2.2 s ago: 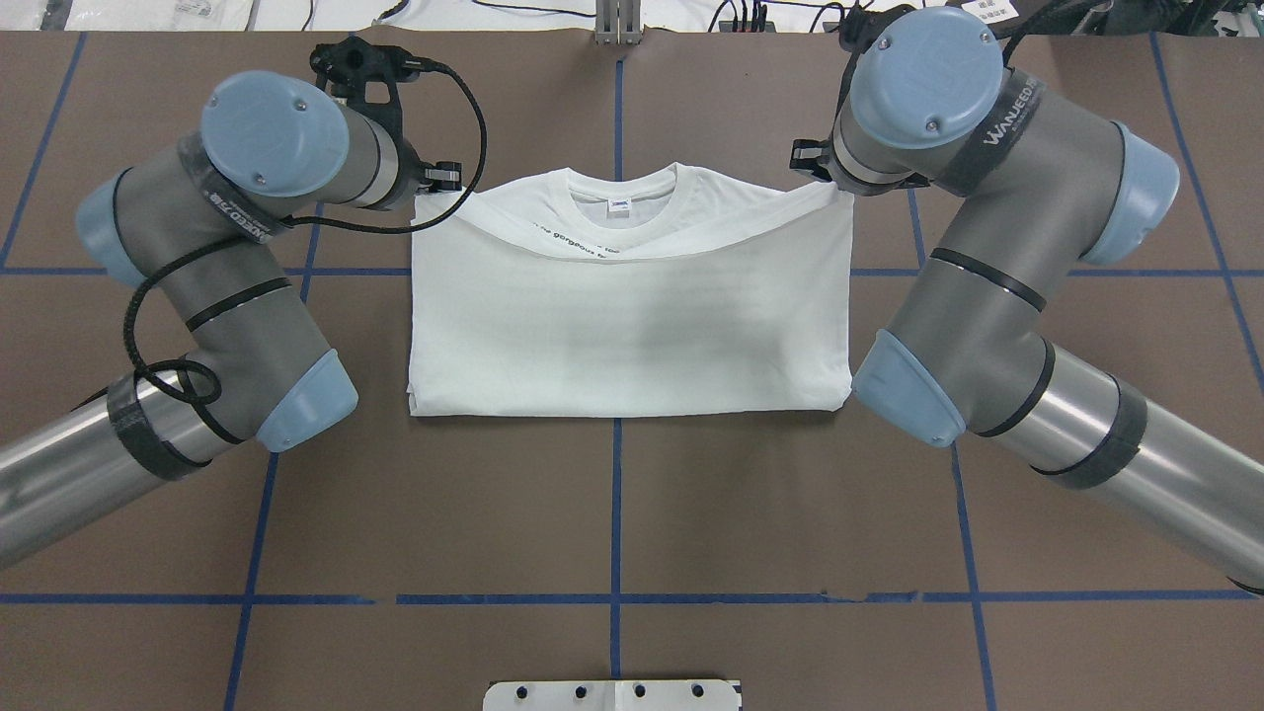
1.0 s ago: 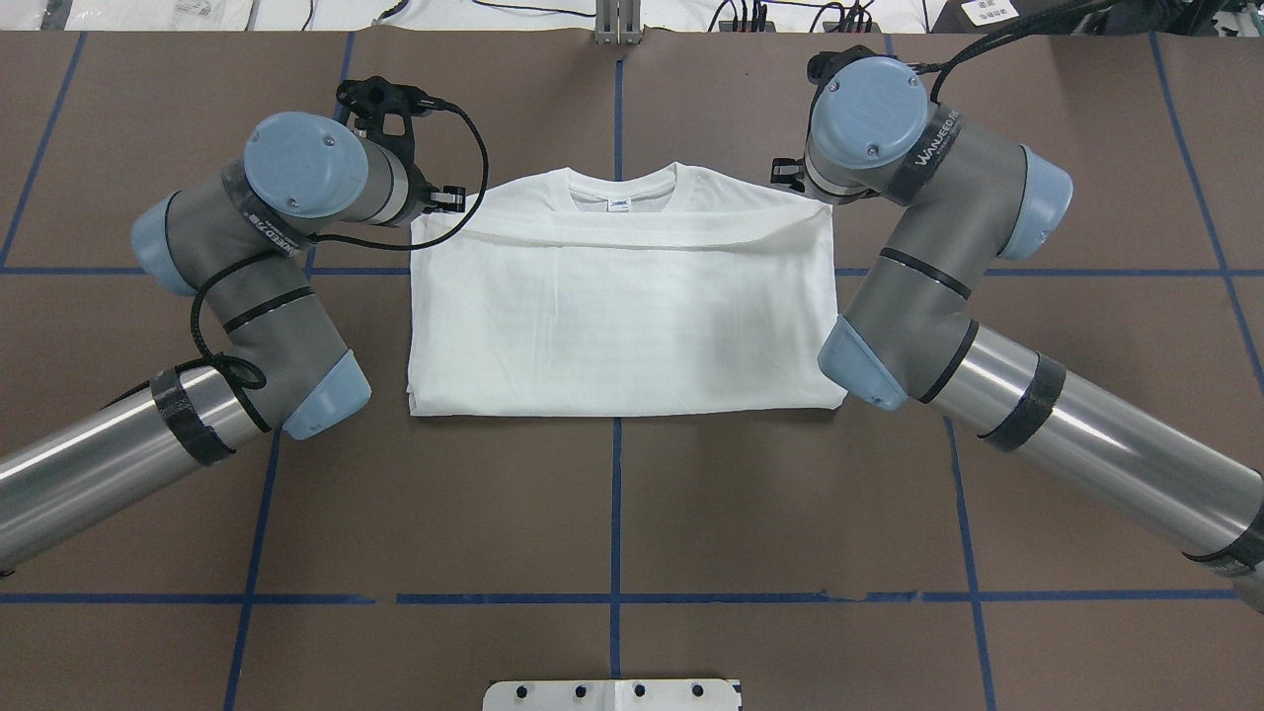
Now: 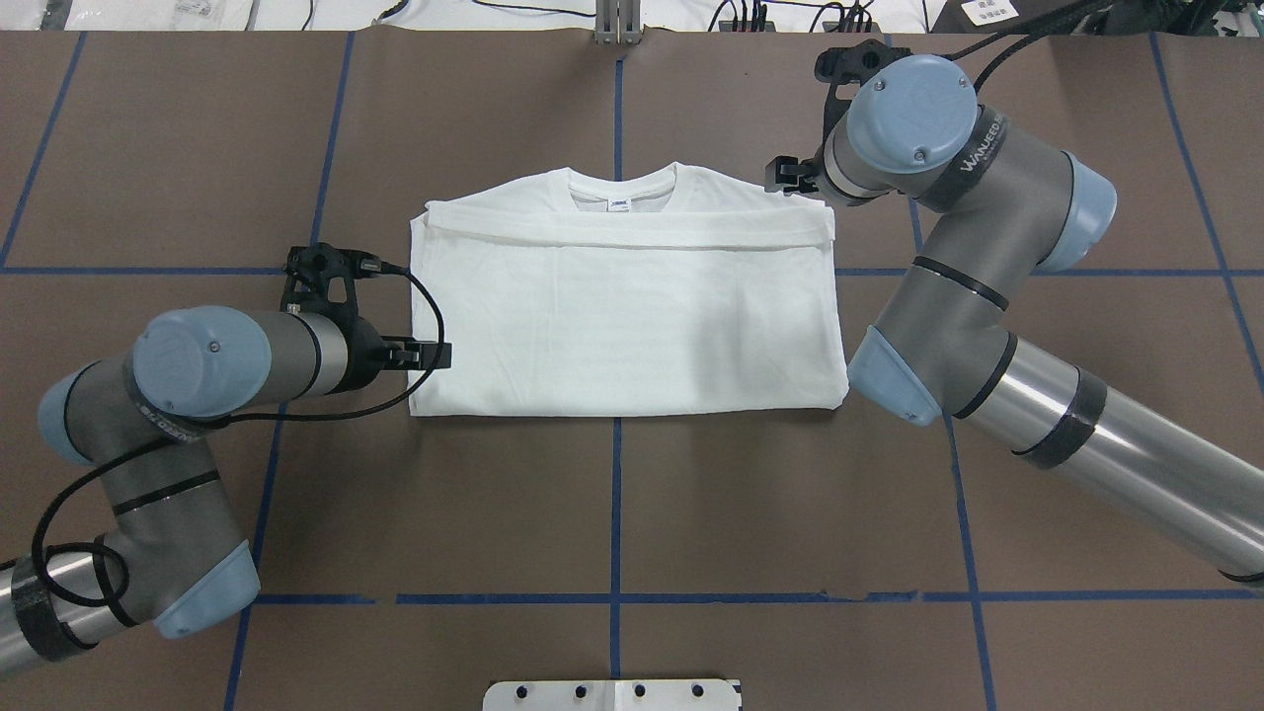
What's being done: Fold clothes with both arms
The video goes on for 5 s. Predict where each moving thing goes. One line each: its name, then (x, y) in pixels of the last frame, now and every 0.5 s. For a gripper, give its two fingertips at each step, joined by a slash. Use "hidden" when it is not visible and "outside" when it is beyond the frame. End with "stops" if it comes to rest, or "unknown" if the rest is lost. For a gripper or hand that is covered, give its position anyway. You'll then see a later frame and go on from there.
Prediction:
white T-shirt: (624, 298) (624, 298) (624, 298) (624, 298) (582, 290) (523, 279) (486, 250) (479, 244) stops
robot's left gripper: (379, 345)/(447, 352) (396, 379)/(458, 385) (424, 387)/(447, 389) (430, 388)/(441, 390) (403, 355)/(404, 355) (300, 217)/(301, 217) (297, 126)/(298, 127) (300, 98)/(335, 111) (271, 107)/(336, 132) (261, 116)/(327, 139) (258, 120)/(323, 142)
robot's right gripper: (790, 189)/(866, 190) (787, 191)/(863, 191) (787, 191)/(863, 191) (784, 194)/(860, 194) (776, 200)/(851, 201) (761, 206)/(836, 207) (742, 215)/(817, 218) (702, 219)/(776, 227) (602, 192)/(670, 205) (578, 199)/(631, 209) (589, 208)/(633, 215)

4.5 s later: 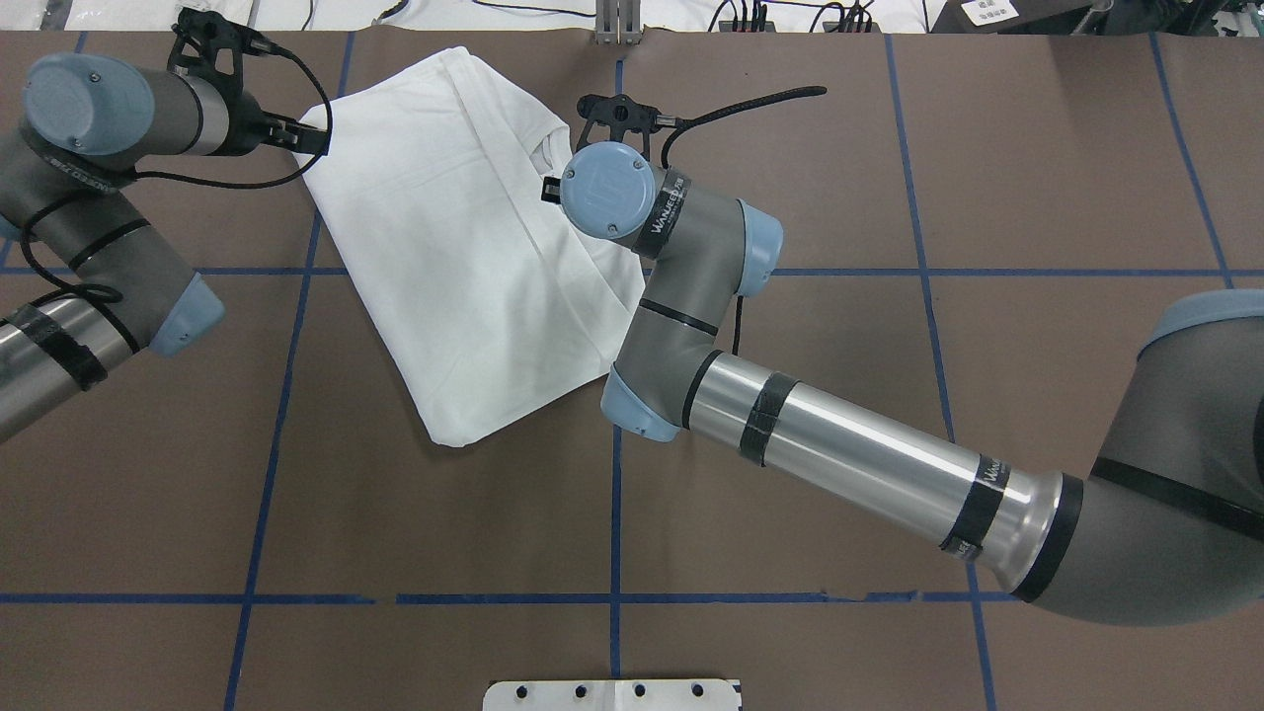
white T-shirt: (478, 243) (478, 243) (478, 243) (478, 243) (478, 243) (521, 265) (593, 312) (620, 342) stops
robot's right gripper: (577, 199)/(631, 209) (589, 208)/(633, 215) (594, 213)/(637, 218) (601, 218)/(632, 221) (613, 218)/(615, 218) (648, 243)/(651, 243) (730, 342)/(732, 342) (752, 391)/(756, 391) (721, 381)/(762, 380) (645, 375)/(721, 372) (657, 412)/(731, 403)

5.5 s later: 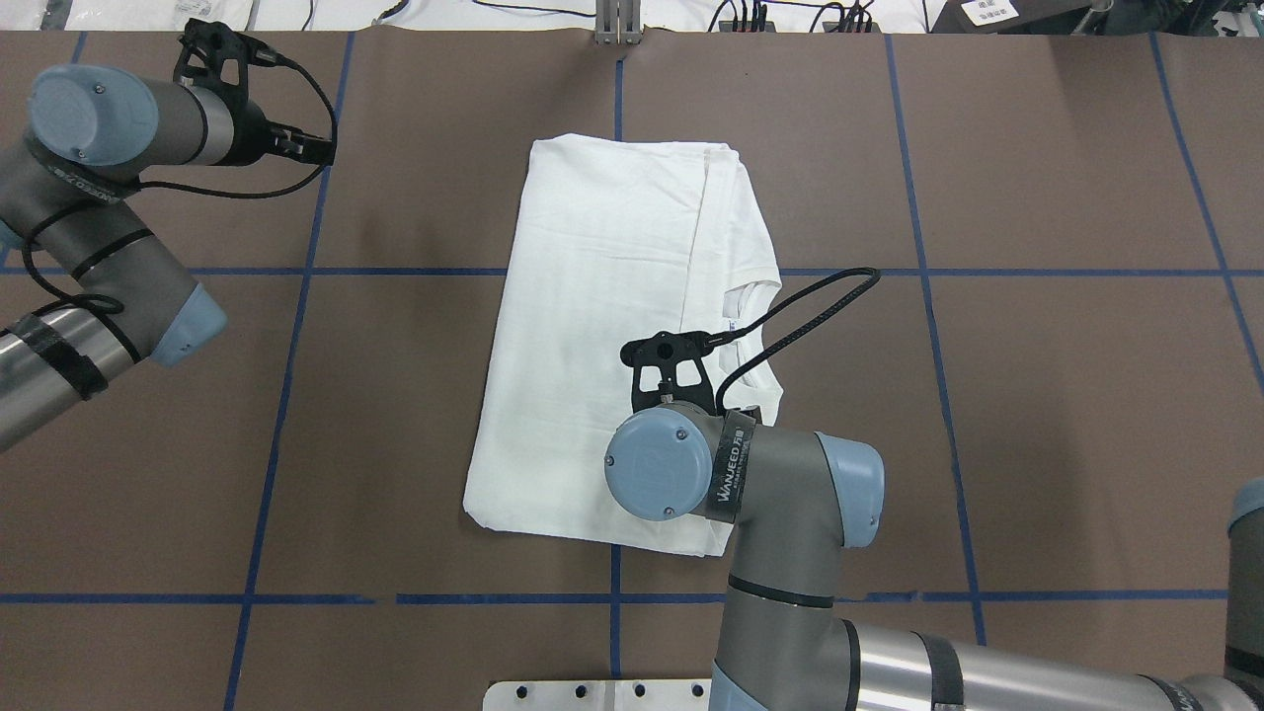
robot's right gripper: (659, 428)/(731, 418) (664, 435)/(736, 424) (671, 436)/(743, 425) (706, 434)/(778, 421) (761, 437)/(837, 421) (682, 416)/(758, 401) (645, 421)/(702, 409) (663, 427)/(700, 417) (682, 418)/(686, 417) (746, 422)/(746, 421) (771, 428)/(784, 425)

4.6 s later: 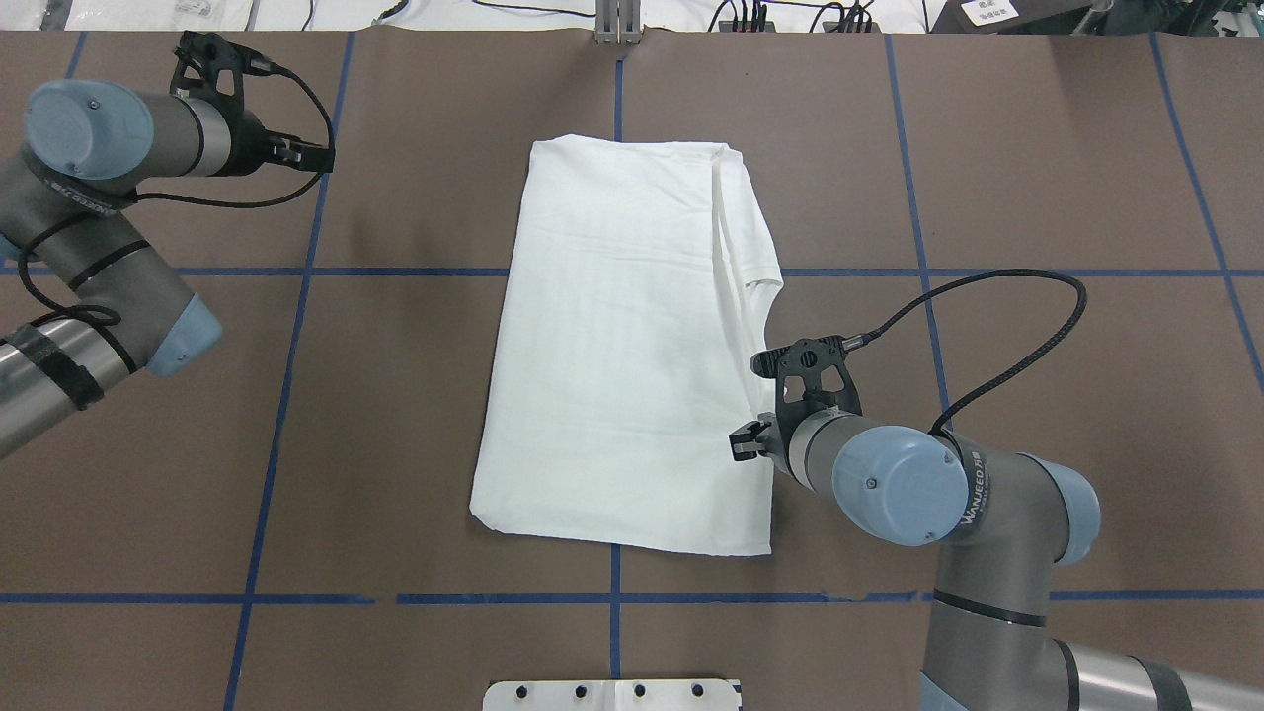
robot's left gripper: (268, 136)/(333, 156) (270, 137)/(334, 157) (296, 144)/(358, 161) (341, 283)/(401, 288) (405, 440)/(468, 439) (462, 473)/(525, 472) (481, 500)/(538, 502) (491, 510)/(534, 512) (494, 515)/(536, 518) (510, 515)/(530, 516) (521, 513)/(523, 513)
robot's right gripper: (762, 422)/(763, 422) (759, 428)/(791, 420) (721, 395)/(793, 381) (763, 416)/(842, 416) (791, 465)/(865, 469) (796, 472)/(869, 476) (795, 474)/(868, 477) (795, 475)/(868, 478) (795, 475)/(868, 478) (792, 479)/(865, 481) (747, 492)/(813, 513)

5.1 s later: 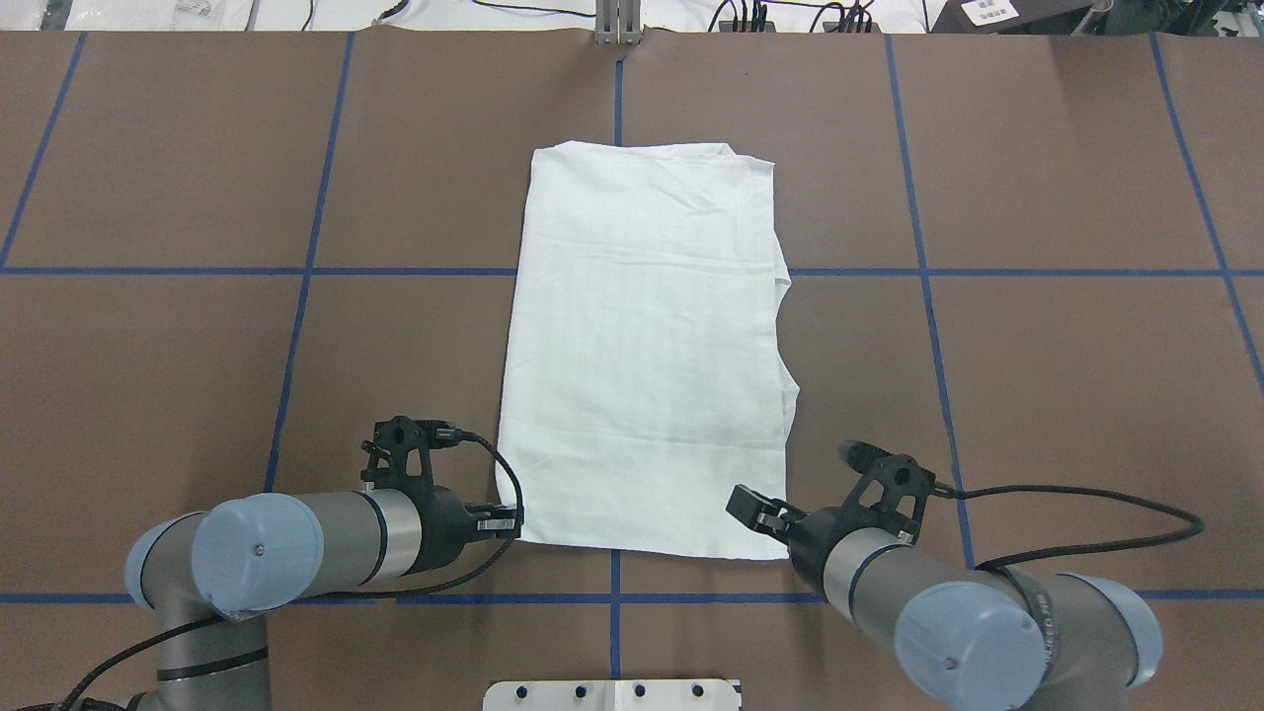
robot's right gripper: (740, 494)/(805, 518) (703, 521)/(756, 556) (702, 517)/(753, 552) (703, 510)/(752, 546) (701, 511)/(751, 548) (690, 505)/(739, 542) (693, 501)/(733, 532) (712, 509)/(724, 519) (713, 510)/(765, 548) (697, 510)/(759, 555) (695, 513)/(751, 554)

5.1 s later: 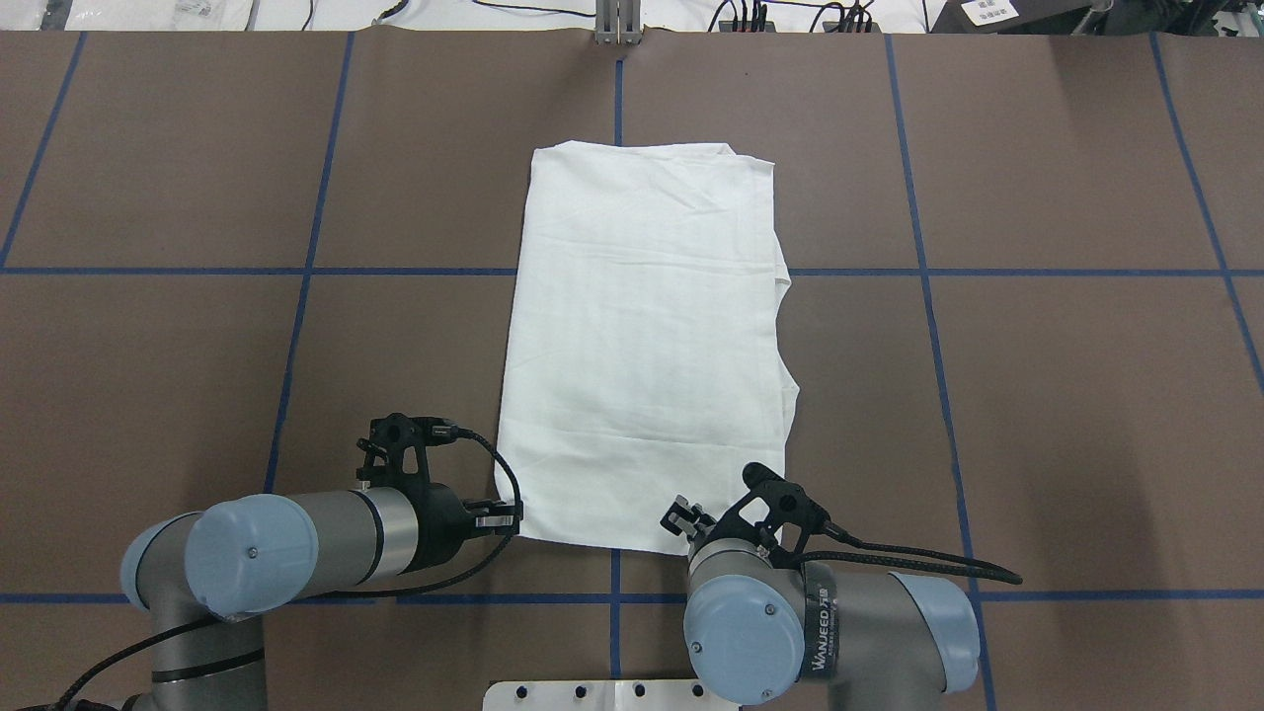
white T-shirt: (644, 354) (644, 353) (647, 353) (634, 396) (622, 435) (620, 411) (619, 388) (615, 374) (612, 369) stops
robot's left gripper: (520, 508)/(522, 508) (521, 508)/(523, 508) (528, 508)/(530, 508) (521, 530)/(523, 530) (500, 542)/(503, 542) (506, 419)/(509, 419) (505, 310)/(507, 310) (506, 282)/(508, 282) (504, 289)/(506, 289) (490, 285)/(525, 284) (454, 273)/(523, 284)
robot's right gripper: (693, 512)/(749, 554) (705, 525)/(713, 531) (699, 506)/(704, 511) (729, 528)/(736, 534) (750, 528)/(757, 535) (715, 420)/(722, 426) (698, 339)/(704, 344) (680, 313)/(686, 317) (679, 300)/(685, 304) (653, 281)/(693, 303) (628, 296)/(693, 328)

